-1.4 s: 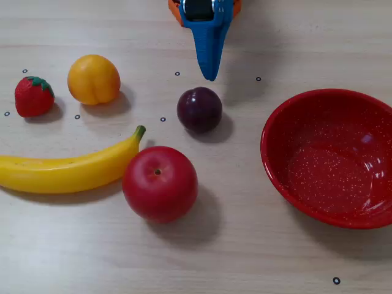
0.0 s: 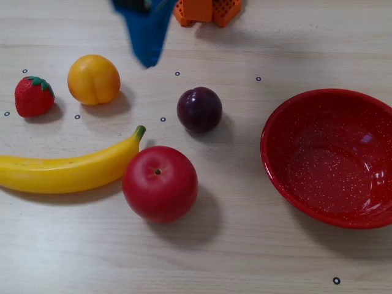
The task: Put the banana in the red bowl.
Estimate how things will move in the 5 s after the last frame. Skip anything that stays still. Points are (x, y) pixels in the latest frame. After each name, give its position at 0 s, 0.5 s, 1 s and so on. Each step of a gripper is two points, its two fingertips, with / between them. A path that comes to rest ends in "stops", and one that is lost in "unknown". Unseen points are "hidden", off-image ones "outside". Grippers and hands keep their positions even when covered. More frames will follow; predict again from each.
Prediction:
yellow banana: (63, 171) (63, 171) (63, 170) (67, 166) (75, 157) (71, 109) (156, 28) (306, 43) (331, 107) (344, 143) (337, 152)
blue robot gripper: (148, 67)/(153, 64) (88, 126)/(100, 98) (56, 173)/(69, 127) (64, 188)/(74, 143) (69, 184)/(79, 144) (61, 141)/(75, 107) (163, 45)/(168, 25) (338, 66)/(307, 38) (358, 132)/(330, 103) (391, 148)/(330, 120) outside

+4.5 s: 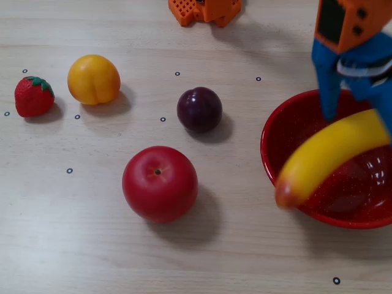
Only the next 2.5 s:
yellow banana: (344, 143) (337, 152) (334, 162) (339, 157) stops
blue robot gripper: (391, 148)/(330, 120) outside (216, 13)/(213, 10) (208, 49)/(206, 47) (207, 71)/(204, 69) (208, 81)/(204, 79)

